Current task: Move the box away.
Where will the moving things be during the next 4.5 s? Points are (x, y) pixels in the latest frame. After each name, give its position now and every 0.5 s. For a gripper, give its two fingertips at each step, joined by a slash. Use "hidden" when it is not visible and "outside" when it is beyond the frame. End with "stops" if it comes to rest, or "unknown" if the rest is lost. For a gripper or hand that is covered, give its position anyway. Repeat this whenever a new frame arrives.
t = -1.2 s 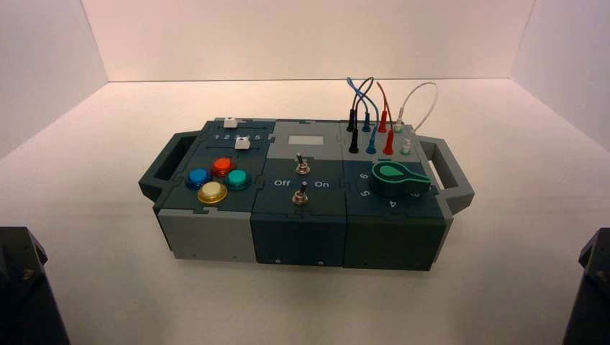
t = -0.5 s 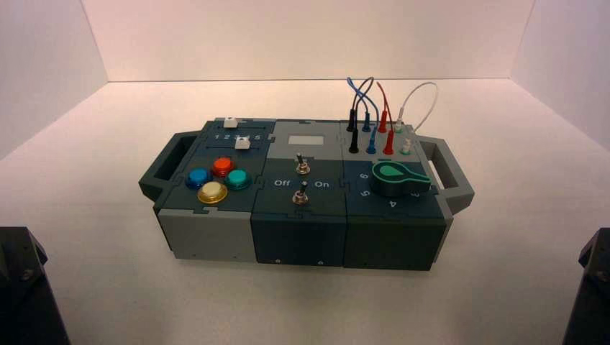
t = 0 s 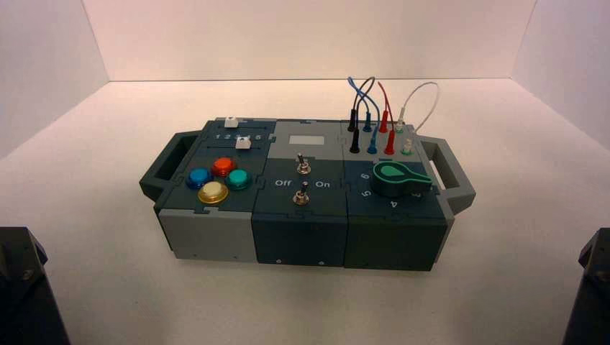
grey control box with buttons and wires: (305, 189) (305, 189) (305, 189) (305, 189) (305, 189) (306, 184) (307, 179) (309, 167) (310, 153) (310, 146)
robot's left gripper: outside (192, 69)/(192, 69) (204, 193)/(204, 193) (201, 223)/(202, 223) (199, 242)/(199, 242) (211, 246)/(211, 246) (221, 247)/(221, 247) (221, 225)/(221, 225) (224, 192)/(224, 192) (233, 191)/(233, 191)
robot's right gripper: outside (389, 67)/(390, 67) (360, 170)/(360, 170) (386, 218)/(387, 218) (393, 252)/(393, 252) (375, 257)/(376, 257) (376, 244)/(376, 244) (391, 219)/(391, 219) (398, 189)/(398, 189) (397, 178)/(397, 178)

